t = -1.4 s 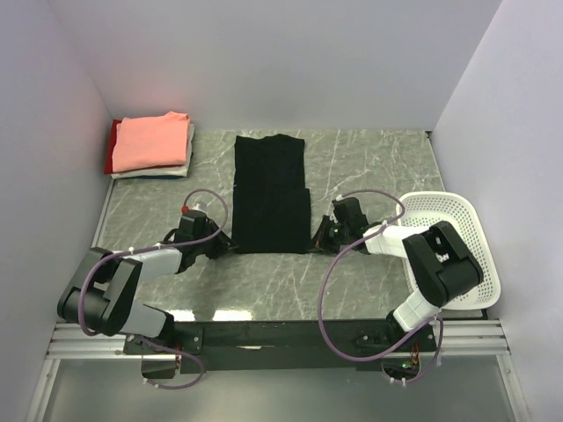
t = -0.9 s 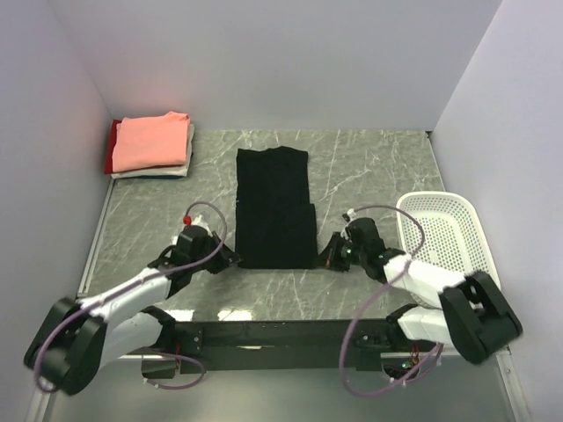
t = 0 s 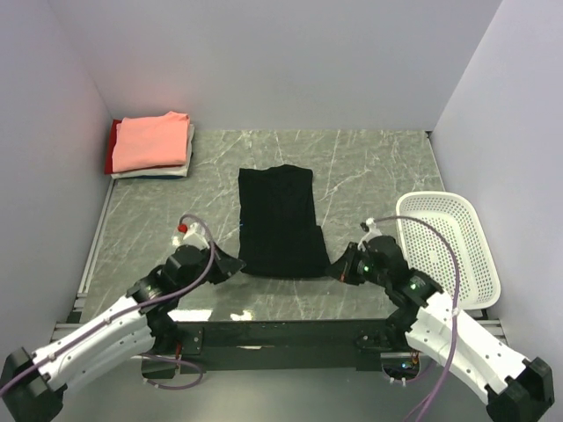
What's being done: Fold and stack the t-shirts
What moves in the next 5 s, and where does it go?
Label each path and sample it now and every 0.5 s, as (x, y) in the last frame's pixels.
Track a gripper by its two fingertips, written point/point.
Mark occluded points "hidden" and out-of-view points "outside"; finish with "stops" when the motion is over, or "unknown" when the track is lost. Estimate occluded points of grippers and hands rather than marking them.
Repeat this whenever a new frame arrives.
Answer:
black t-shirt: (280, 223) (278, 207) (275, 191) (272, 184) stops
robot's left gripper: (244, 263)/(244, 263) (241, 202)/(241, 202) (243, 163)/(243, 163) (228, 156)/(240, 144) (250, 154)/(251, 153) (248, 155)/(250, 154) (240, 150)/(246, 143) (257, 173)/(262, 168) (256, 203)/(260, 199) (241, 182)/(248, 176) (231, 184)/(246, 174)
robot's right gripper: (326, 271)/(326, 271) (323, 208)/(323, 208) (312, 166)/(312, 166) (312, 157)/(322, 164) (285, 161)/(291, 164) (297, 154)/(301, 158) (300, 143)/(304, 148) (279, 162)/(283, 166) (287, 194)/(291, 198) (287, 184)/(290, 188) (290, 188)/(294, 192)

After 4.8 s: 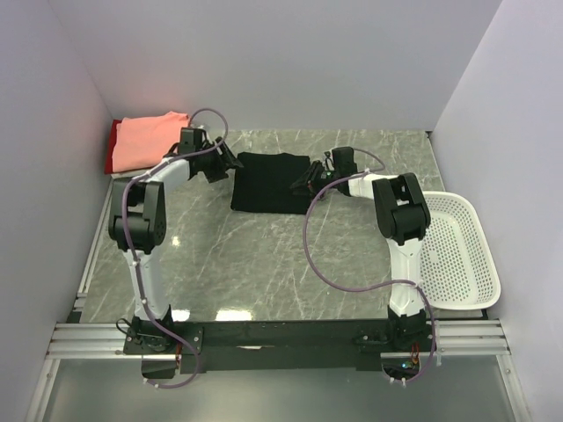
black t-shirt: (272, 183) (272, 183) (274, 183) (223, 155) (189, 143) (174, 121) (161, 123) (148, 134) stops
robot's left gripper: (229, 176)/(243, 167) (238, 182)/(253, 174) (249, 179)/(250, 179) (202, 137)/(202, 137) (179, 114)/(180, 114) (166, 88)/(166, 88) (143, 97)/(143, 97) (112, 114)/(139, 112) (145, 103)/(174, 93) (237, 170)/(265, 168) (250, 216)/(277, 214)
robot's right gripper: (290, 188)/(293, 192) (292, 179)/(298, 185) (301, 163)/(307, 168) (303, 197)/(310, 201) (308, 204)/(315, 207) (308, 205)/(315, 207) (308, 206)/(315, 209) (300, 205)/(311, 209) (300, 200)/(316, 204) (313, 202)/(331, 206) (325, 206)/(344, 210)

